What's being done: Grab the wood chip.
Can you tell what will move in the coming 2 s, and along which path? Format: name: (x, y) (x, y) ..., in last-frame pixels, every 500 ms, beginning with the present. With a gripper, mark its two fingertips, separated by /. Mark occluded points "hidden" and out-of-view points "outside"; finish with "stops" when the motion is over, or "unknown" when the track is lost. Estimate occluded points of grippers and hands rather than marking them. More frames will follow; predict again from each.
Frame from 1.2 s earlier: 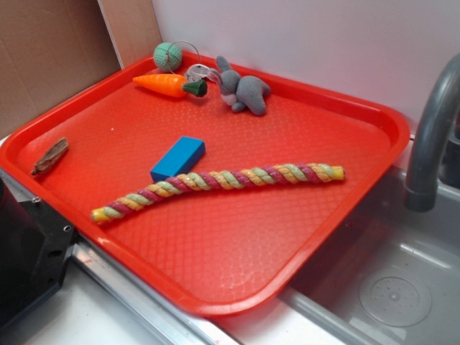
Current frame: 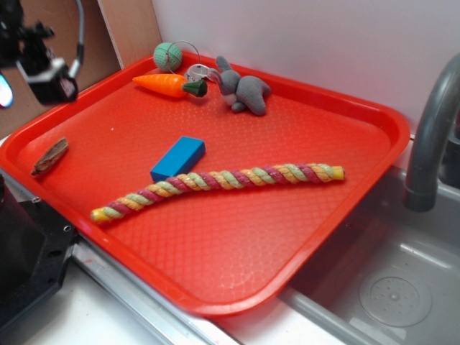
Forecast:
robot's right gripper: (8, 96)/(61, 92) (25, 132)/(75, 133) (31, 157)/(78, 159) (37, 158)/(80, 163) (50, 159)/(75, 160)

